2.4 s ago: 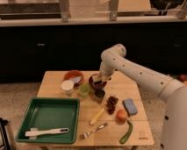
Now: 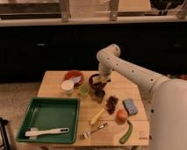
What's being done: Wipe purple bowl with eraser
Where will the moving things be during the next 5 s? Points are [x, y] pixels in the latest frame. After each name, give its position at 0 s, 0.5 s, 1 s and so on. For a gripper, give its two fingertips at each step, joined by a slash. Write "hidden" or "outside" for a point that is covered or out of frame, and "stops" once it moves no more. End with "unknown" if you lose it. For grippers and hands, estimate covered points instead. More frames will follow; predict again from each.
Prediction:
white and black eraser: [101, 81] [102, 81] [102, 81] [103, 82] [103, 79] [99, 78] [96, 80] [96, 82] [101, 81] [103, 77] [100, 79]
robot's right gripper: [102, 81]/[102, 80] [102, 81]/[102, 80] [102, 82]/[102, 81] [103, 82]/[103, 81] [104, 79]/[103, 78] [100, 77]/[100, 76] [94, 79]/[94, 78] [96, 82]/[96, 80] [102, 81]/[101, 80] [103, 77]/[103, 76] [99, 77]/[99, 76]

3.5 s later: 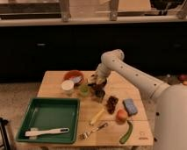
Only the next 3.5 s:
white and black eraser: [96, 82] [101, 81] [103, 77] [100, 79] [98, 81] [98, 81] [101, 80] [103, 80]
robot's right gripper: [96, 82]/[96, 80] [102, 81]/[101, 80] [103, 77]/[103, 76] [99, 77]/[99, 76] [96, 79]/[96, 78] [98, 82]/[98, 81] [102, 81]/[102, 80] [104, 79]/[103, 78]

